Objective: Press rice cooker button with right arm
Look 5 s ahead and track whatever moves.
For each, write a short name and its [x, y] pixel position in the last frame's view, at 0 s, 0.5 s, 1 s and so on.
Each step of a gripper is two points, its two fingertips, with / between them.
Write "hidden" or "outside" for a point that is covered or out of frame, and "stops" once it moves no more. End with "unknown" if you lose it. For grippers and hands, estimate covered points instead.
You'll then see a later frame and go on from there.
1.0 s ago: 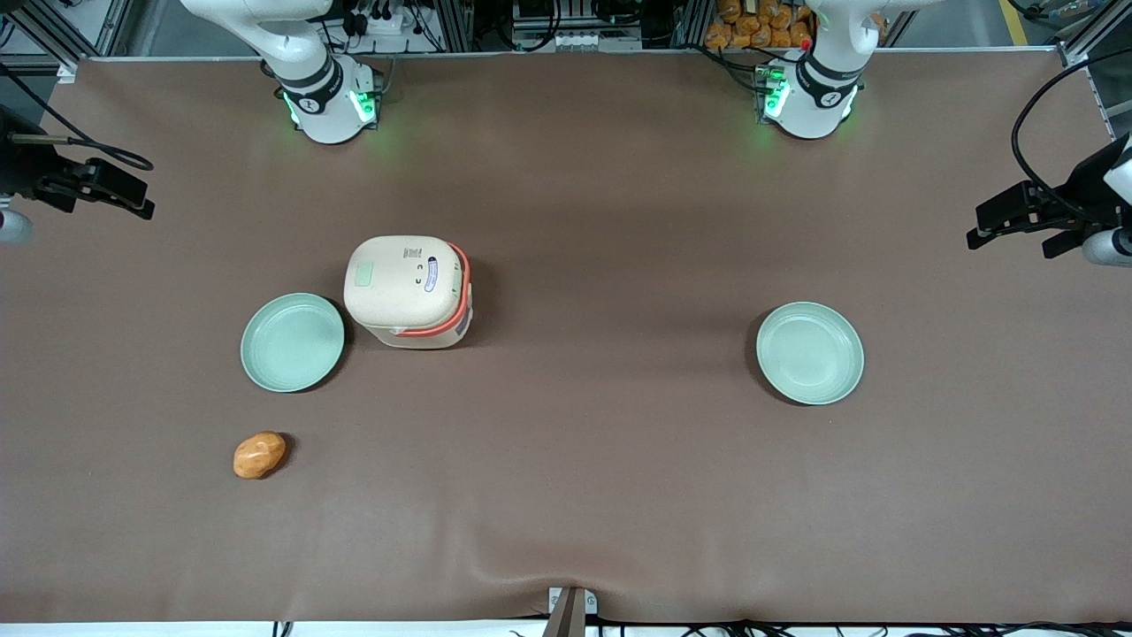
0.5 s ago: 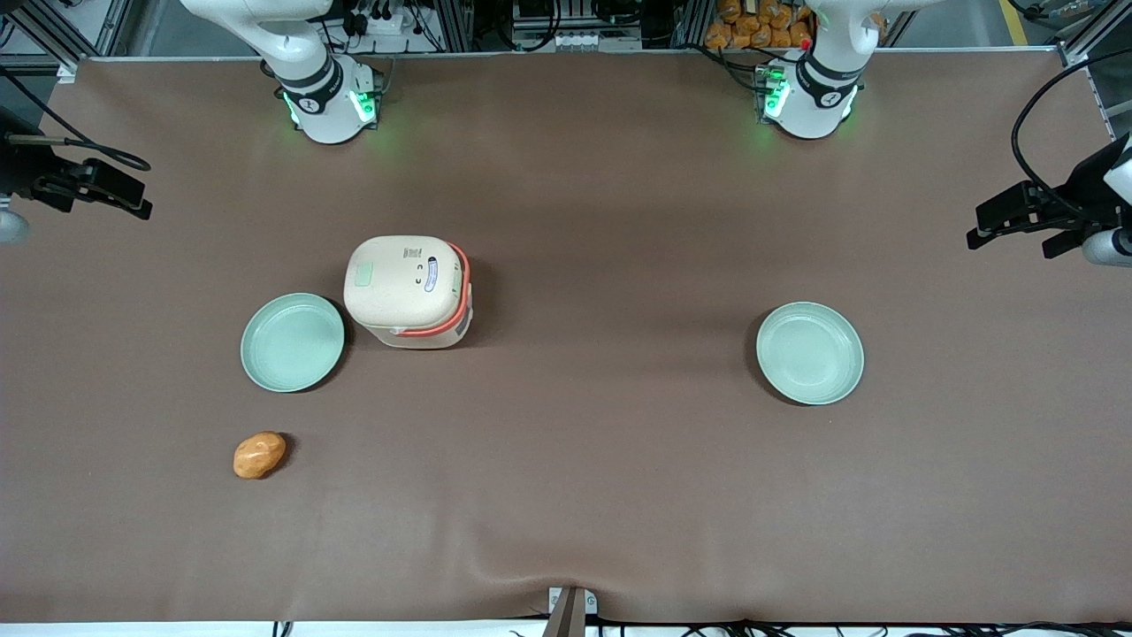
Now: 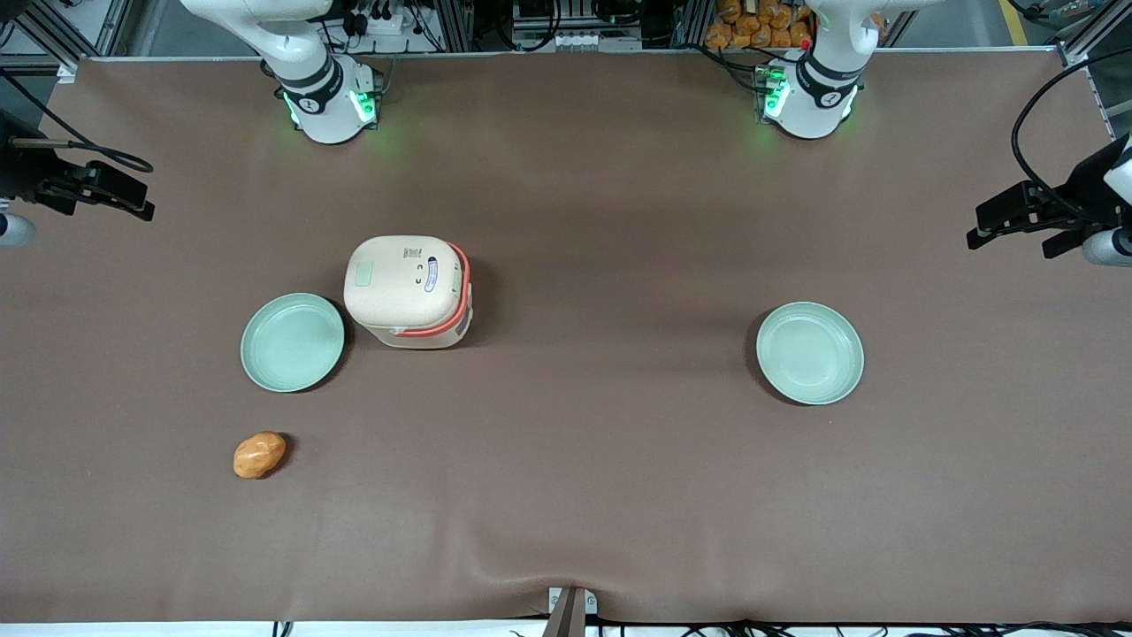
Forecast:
gripper: [80, 210]/[151, 214] [135, 227]/[205, 223] [229, 265]/[284, 257] [315, 262]/[320, 261] [347, 275]/[348, 275] [355, 271]/[356, 271] [362, 268]/[362, 268] [363, 271]/[363, 271] [364, 274]/[365, 274] [360, 271]/[360, 271] [326, 257]/[343, 253]

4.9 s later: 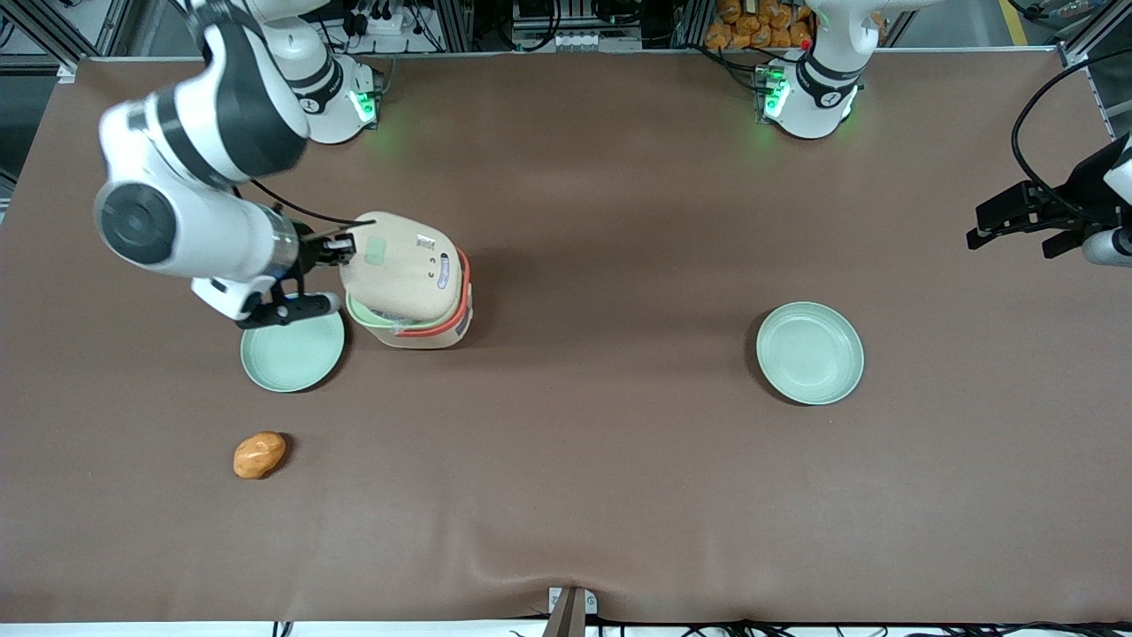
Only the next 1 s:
gripper: [339, 259]/[346, 257] [235, 258]/[290, 249] [120, 243]/[190, 240]

